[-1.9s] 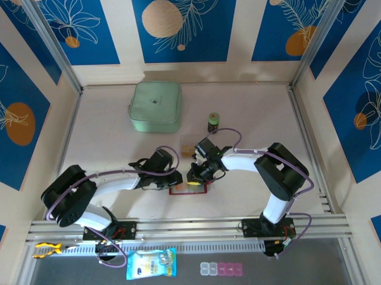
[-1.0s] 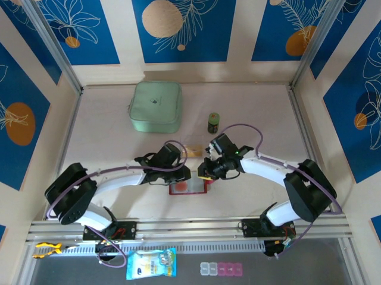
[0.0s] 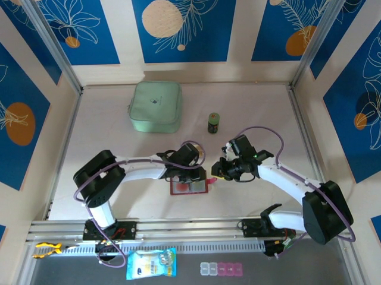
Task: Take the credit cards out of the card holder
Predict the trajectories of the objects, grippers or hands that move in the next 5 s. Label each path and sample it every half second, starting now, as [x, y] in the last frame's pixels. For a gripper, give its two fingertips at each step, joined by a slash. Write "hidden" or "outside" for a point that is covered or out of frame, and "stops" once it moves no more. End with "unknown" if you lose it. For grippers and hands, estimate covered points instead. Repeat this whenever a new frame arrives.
robot's left gripper: [199, 180]/[204, 179] [202, 179]/[208, 178] [200, 177]/[206, 175] [185, 177]/[190, 176] [174, 177]/[178, 175] [174, 181]/[175, 181] stops
robot's right gripper: [212, 174]/[216, 175] [214, 174]/[218, 176] [214, 173]/[217, 175] [202, 172]/[206, 174] [188, 175]/[192, 176] [186, 179]/[190, 179] stops

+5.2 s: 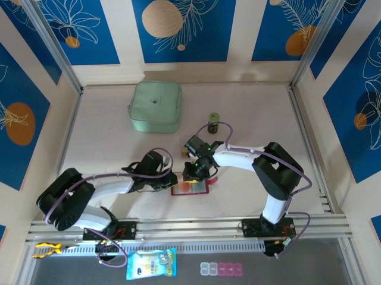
red and white credit card: [185, 183] [186, 183] [185, 183] [185, 183] [185, 183] [185, 183] [185, 183] [187, 183] [193, 182] stops
robot's right gripper: [186, 180]/[190, 181] [185, 182]/[189, 182] [186, 181]/[190, 181] [189, 182]/[193, 182] [191, 180]/[195, 180] [190, 182]/[193, 183] [190, 182]/[191, 182] [194, 181]/[195, 181] [199, 179]/[200, 180] stops

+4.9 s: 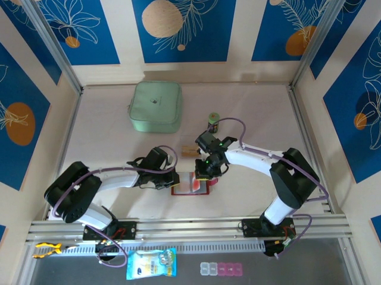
red and white credit card: [196, 181] [196, 181] [198, 181] [198, 174] [198, 162] [196, 143] [194, 132] [194, 135] stops
robot's left gripper: [179, 182]/[179, 182] [179, 182]/[179, 182] [179, 182]/[179, 182] [179, 182]/[179, 182] [176, 183]/[177, 183] [175, 182]/[176, 182] [173, 180]/[174, 179] [170, 178]/[171, 177] stops
robot's right gripper: [199, 178]/[200, 178] [197, 180]/[198, 180] [199, 180]/[199, 180] [200, 173]/[200, 173] [203, 163]/[203, 163] [201, 139]/[201, 139] [196, 130]/[196, 130] [197, 136]/[197, 136] [196, 140]/[196, 139] [196, 136]/[196, 133] [196, 128]/[196, 125]

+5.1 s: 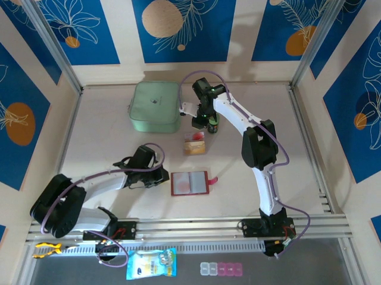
robot's left gripper: [167, 179]/[168, 178] [167, 179]/[168, 179] [167, 179]/[168, 179] [169, 180]/[170, 179] [171, 180]/[172, 180] [173, 184]/[174, 184] [173, 186]/[173, 185] [171, 187]/[171, 187] stops
robot's right gripper: [196, 126]/[197, 124] [197, 132]/[197, 129] [198, 133]/[199, 130] [201, 134]/[203, 132] [194, 150]/[196, 149] [191, 168]/[192, 168] [183, 180]/[188, 181] [182, 182]/[187, 182] [180, 181]/[185, 182] [183, 183]/[188, 183] [186, 181]/[190, 182]

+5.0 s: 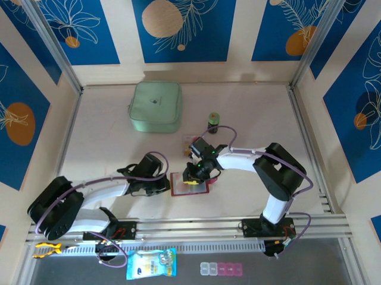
robot's left gripper: [169, 188]/[169, 188] [171, 182]/[174, 181] [176, 180]/[180, 179] [178, 181]/[182, 179] [184, 178]/[187, 177] [188, 177]/[191, 175] [197, 179]/[200, 178] [201, 181]/[207, 179] [197, 178]/[205, 176] [184, 177]/[193, 175] [176, 178]/[183, 176]
robot's right gripper: [186, 181]/[190, 182] [188, 181]/[191, 182] [189, 181]/[191, 182] [190, 181]/[192, 182] [189, 181]/[192, 182] [199, 172]/[203, 174] [214, 173]/[219, 175] [216, 177]/[221, 179] [215, 178]/[219, 179] [214, 179]/[216, 179] [211, 179]/[212, 179]

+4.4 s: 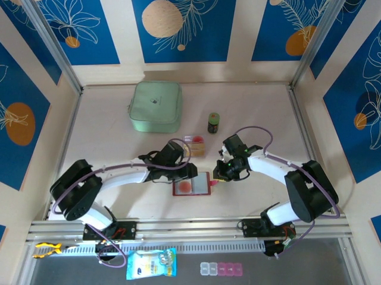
red card holder: [191, 183] [188, 184] [186, 184] stops
robot's left gripper: [187, 176]/[195, 174] [178, 178]/[185, 176] [172, 180]/[177, 178] [170, 184]/[173, 183] [169, 183]/[171, 182] [168, 186]/[169, 186] [168, 186]/[169, 186] [168, 186]/[169, 186] [167, 186]/[168, 186] [170, 182]/[170, 182] [170, 186]/[170, 186]
robot's right gripper: [215, 178]/[217, 179] [211, 179]/[213, 179] [208, 179]/[209, 179] [208, 171]/[212, 172] [190, 174]/[193, 175] [180, 182]/[184, 182] [179, 183]/[182, 183] [176, 184]/[180, 184] [179, 183]/[184, 183] stops

